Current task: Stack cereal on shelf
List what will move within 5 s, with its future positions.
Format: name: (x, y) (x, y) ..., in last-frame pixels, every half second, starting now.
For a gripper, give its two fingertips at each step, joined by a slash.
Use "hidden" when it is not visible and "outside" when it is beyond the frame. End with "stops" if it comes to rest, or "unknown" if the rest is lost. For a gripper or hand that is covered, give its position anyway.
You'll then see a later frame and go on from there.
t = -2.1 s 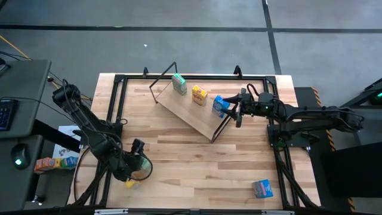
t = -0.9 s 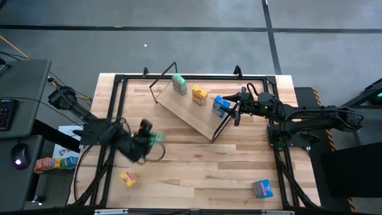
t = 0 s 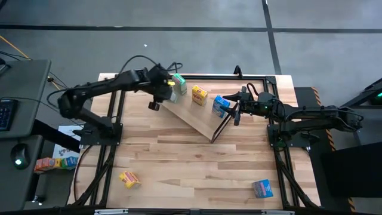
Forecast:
robot's left gripper: (169, 93)/(167, 97) (173, 94)/(171, 98) (174, 91)/(172, 97) (173, 87)/(170, 96) (170, 80)/(168, 90) (173, 95)/(173, 97) (171, 98)/(171, 98) (169, 97)/(169, 97) (170, 96)/(170, 96) (176, 105)/(176, 105) (178, 100)/(178, 100)

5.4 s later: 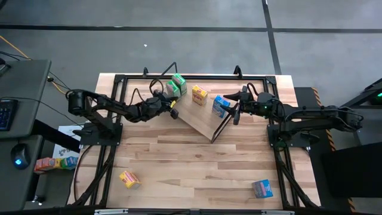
robot's left gripper: (178, 98)/(178, 98) (178, 96)/(178, 96) (169, 98)/(169, 98) (173, 96)/(173, 96) (177, 97)/(177, 97) (165, 94)/(165, 94) (163, 95)/(163, 95) (162, 93)/(162, 93) (164, 98)/(164, 98) stops
robot's right gripper: (220, 105)/(223, 96) (220, 105)/(223, 97) (220, 106)/(223, 97) (220, 105)/(223, 96) (221, 102)/(223, 94) (226, 114)/(230, 105) (252, 148)/(261, 144) (261, 182)/(273, 179) (264, 185)/(275, 183) (260, 186)/(271, 184) (260, 185)/(271, 183)

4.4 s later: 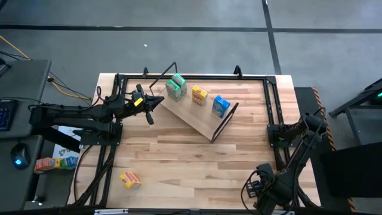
blue cereal box: (262, 189) (262, 189) (262, 189) (262, 189) (261, 189) (250, 183) (220, 140) (212, 111) (218, 110) (217, 113) (215, 115)
robot's left gripper: (164, 98)/(164, 98) (164, 98)/(164, 98) (164, 98)/(164, 98) (165, 98)/(165, 98) (165, 99)/(165, 99) (164, 98)/(164, 98) (157, 95)/(157, 95) stops
robot's right gripper: (260, 186)/(271, 184) (260, 185)/(271, 182) (261, 185)/(272, 182) (260, 186)/(270, 184) (259, 191)/(269, 188) (261, 189)/(264, 188) (219, 143)/(221, 140) (220, 108)/(222, 106) (218, 111)/(219, 109) (215, 112)/(217, 110) (215, 115)/(217, 113)

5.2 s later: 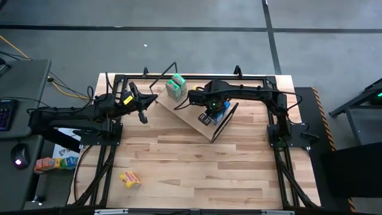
robot's left gripper: (158, 95)/(158, 95) (158, 96)/(158, 96) (158, 96)/(158, 96) (158, 96)/(158, 96) (159, 96)/(159, 96) (159, 97)/(159, 97) (160, 105)/(160, 105) (161, 102)/(161, 111) (161, 139)/(155, 151) (142, 173)/(132, 184) (133, 183)/(124, 194)
robot's right gripper: (215, 116)/(217, 114) (214, 117)/(217, 114) (213, 118)/(218, 113) (214, 116)/(218, 110) (216, 105)/(221, 99) (230, 117)/(235, 110) (230, 131)/(233, 124) (227, 133)/(230, 126) stops

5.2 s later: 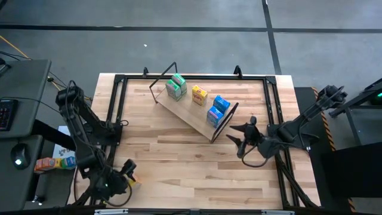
yellow cereal box: (130, 180) (130, 180) (130, 180) (130, 180) (130, 179) (143, 171) (171, 137) (186, 112) (191, 106) (193, 105) (194, 103)
robot's left gripper: (135, 182)/(126, 192) (136, 181)/(127, 191) (135, 179)/(126, 189) (135, 174)/(127, 184) (137, 172)/(130, 183) (141, 174)/(138, 179) (172, 141)/(169, 144) (185, 109)/(183, 113) (191, 107)/(188, 111) (195, 106)/(193, 110) (198, 103)/(194, 109)

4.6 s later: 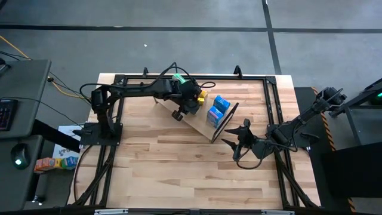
robot's left gripper: (195, 106)/(193, 110) (198, 101)/(194, 108) (195, 98)/(190, 105) (195, 95)/(190, 102) (191, 85)/(189, 94) (183, 95)/(183, 95) (188, 106)/(188, 106) (189, 106)/(189, 106) (189, 103)/(189, 103) (184, 114)/(184, 114) (162, 116)/(162, 116)

